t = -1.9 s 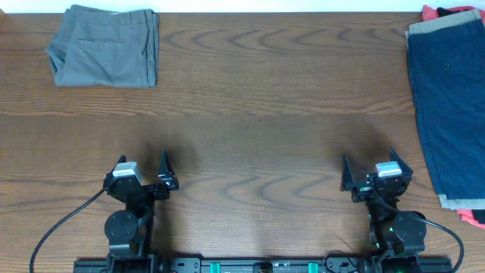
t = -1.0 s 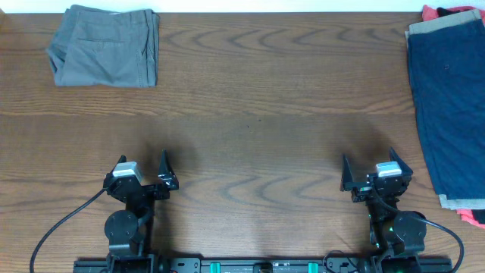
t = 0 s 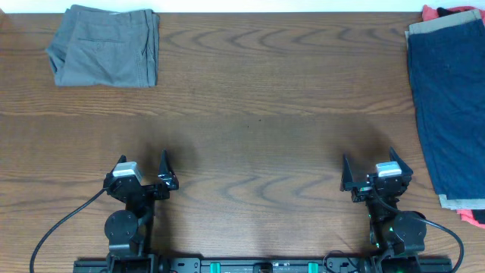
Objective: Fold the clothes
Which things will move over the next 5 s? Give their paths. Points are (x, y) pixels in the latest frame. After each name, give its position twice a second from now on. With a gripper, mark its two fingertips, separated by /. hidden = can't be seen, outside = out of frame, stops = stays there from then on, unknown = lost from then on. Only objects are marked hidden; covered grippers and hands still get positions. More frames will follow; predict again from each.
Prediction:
robot's right gripper: (345, 155)/(388, 149) (345, 155)/(388, 149) (311, 180)/(335, 160) (316, 193)/(329, 162) (328, 140)/(361, 121) (377, 45)/(420, 49) (404, 28)/(448, 29) (401, 66)/(438, 61) (411, 69)/(441, 66) (421, 69)/(427, 69) (426, 70)/(426, 70)

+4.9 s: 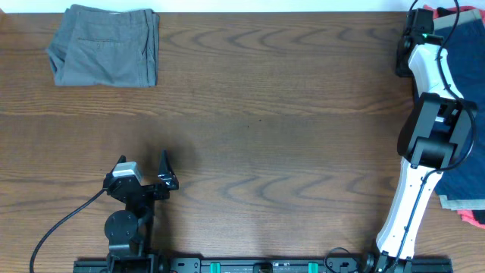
dark blue shorts: (453, 109) (457, 109) (464, 106) (382, 105) (304, 112) (267, 135) (268, 136) (268, 136) (268, 136) (269, 136) (279, 135)
robot's right gripper: (425, 71)/(425, 71) (434, 62)/(434, 62) (445, 51)/(445, 51) (353, 32)/(353, 32) (233, 87)/(233, 87) (214, 129)/(249, 113) (335, 90)/(378, 93) (343, 121)/(373, 128) (334, 150)/(360, 157) (338, 152)/(339, 152) (355, 147)/(355, 147)

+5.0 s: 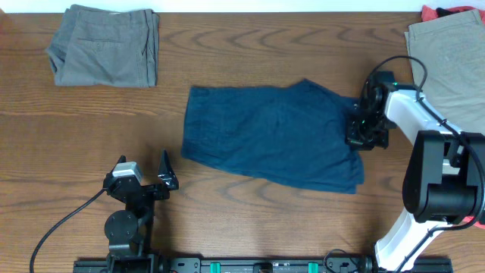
dark blue shorts: (279, 135) (292, 125) stops
robot's left gripper: (128, 150)/(166, 149) (128, 150)/(166, 149) (128, 150)/(166, 149) (128, 150)/(166, 149) (128, 150)/(166, 149) (132, 150)/(169, 149) (170, 152)/(191, 159) (146, 139)/(180, 136) (160, 130)/(191, 123) (178, 121)/(205, 115) (180, 120)/(207, 117)
robot's right gripper: (355, 147)/(355, 147) (363, 120)/(364, 120) (348, 125)/(383, 132) (389, 94)/(426, 108) (407, 97)/(444, 115) stops

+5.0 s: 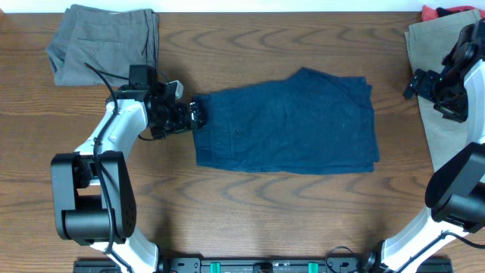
dark blue shorts: (292, 125) (292, 125) (294, 125) (266, 132) (241, 132) (241, 130) (249, 130) stops
robot's left gripper: (180, 120)/(207, 117) (195, 123)/(220, 121) (210, 126)/(220, 125) (189, 142)/(190, 141) (163, 111)/(164, 111) (207, 94)/(208, 94) (239, 89)/(240, 89) (256, 103)/(257, 103) (264, 112)/(270, 114) (263, 118)/(272, 121) (270, 126)/(278, 129)

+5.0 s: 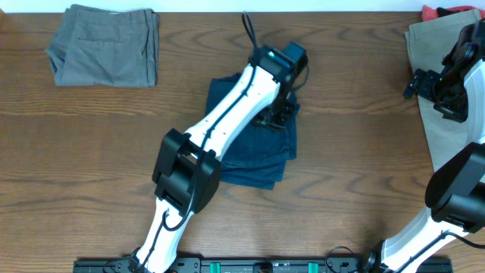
dark blue shorts: (250, 133) (252, 135) (261, 148) (264, 152) (264, 152) (264, 152) (264, 152) (264, 152) (268, 154) stops
robot's left gripper: (270, 126)/(278, 129) (279, 151)/(280, 152) (291, 173)/(292, 173) (311, 138)/(312, 138) (308, 169)/(308, 170) (318, 189)/(319, 189) (302, 139)/(303, 139) (306, 176)/(307, 177) (310, 167)/(311, 167) (309, 110)/(310, 110) (306, 120)/(307, 120)

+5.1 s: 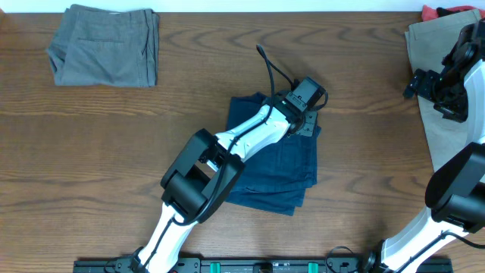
dark blue shorts: (268, 154) (268, 154) (268, 154) (268, 154) (268, 154) (268, 154) (266, 153) (265, 152) (243, 118) (202, 71) (177, 54)
robot's left gripper: (306, 120)/(307, 121) (302, 107)/(313, 111) (208, 101)/(244, 105) (188, 132)/(216, 130) (206, 153)/(230, 152) (221, 151)/(245, 153) (225, 155)/(245, 154) (230, 157)/(231, 157) (212, 109)/(213, 109) (172, 62)/(173, 62) (143, 35)/(144, 35)

